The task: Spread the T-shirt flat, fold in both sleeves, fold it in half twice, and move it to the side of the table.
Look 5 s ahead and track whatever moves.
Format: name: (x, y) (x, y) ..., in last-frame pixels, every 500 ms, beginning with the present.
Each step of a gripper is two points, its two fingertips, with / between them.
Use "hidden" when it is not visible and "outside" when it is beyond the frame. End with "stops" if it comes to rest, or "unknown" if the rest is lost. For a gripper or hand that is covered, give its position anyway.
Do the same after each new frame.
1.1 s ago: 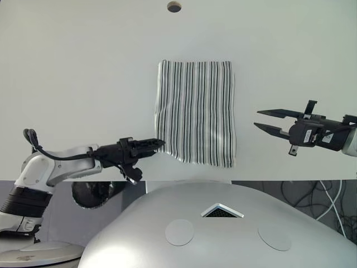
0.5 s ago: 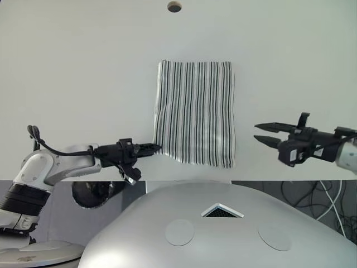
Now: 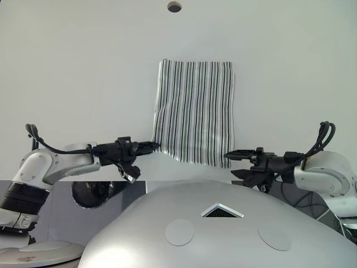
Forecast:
striped T-shirt: (195, 112) (194, 111) (194, 111) (193, 111) (193, 111) (193, 111) (192, 108) (193, 99) (193, 91) (194, 84) (195, 80)
left gripper: (160, 145)/(155, 150) (160, 145)/(155, 150) (160, 144)/(154, 149) (160, 142)/(154, 148) (160, 142)/(154, 148) (161, 142)/(156, 148) (162, 133)/(158, 139) (159, 110)/(157, 115) (156, 87)/(157, 91) (147, 64)/(153, 69) (135, 40)/(147, 47)
right gripper: (223, 155)/(230, 171) (216, 146)/(224, 162) (215, 142)/(224, 159) (215, 138)/(223, 155) (214, 142)/(222, 153) (217, 145)/(224, 151) (222, 130)/(228, 136) (221, 103)/(226, 109) (221, 76)/(223, 81) (220, 52)/(219, 56) (221, 30)/(214, 33)

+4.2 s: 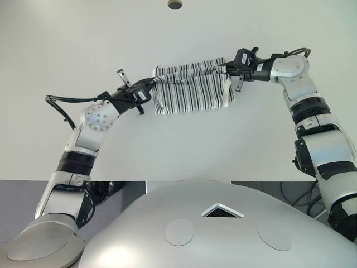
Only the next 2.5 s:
striped T-shirt: (194, 87) (194, 82) (195, 78) (196, 73) (198, 66) (293, 78)
left gripper: (155, 78)/(156, 82) (142, 54)/(150, 60) (130, 31)/(145, 39) (118, 7)/(139, 17) (108, 5)/(131, 14) (90, 14)/(113, 20)
right gripper: (220, 65)/(223, 70) (221, 44)/(217, 47) (221, 22)/(211, 23) (221, 0)/(206, 0) (200, 45)/(195, 56) outside

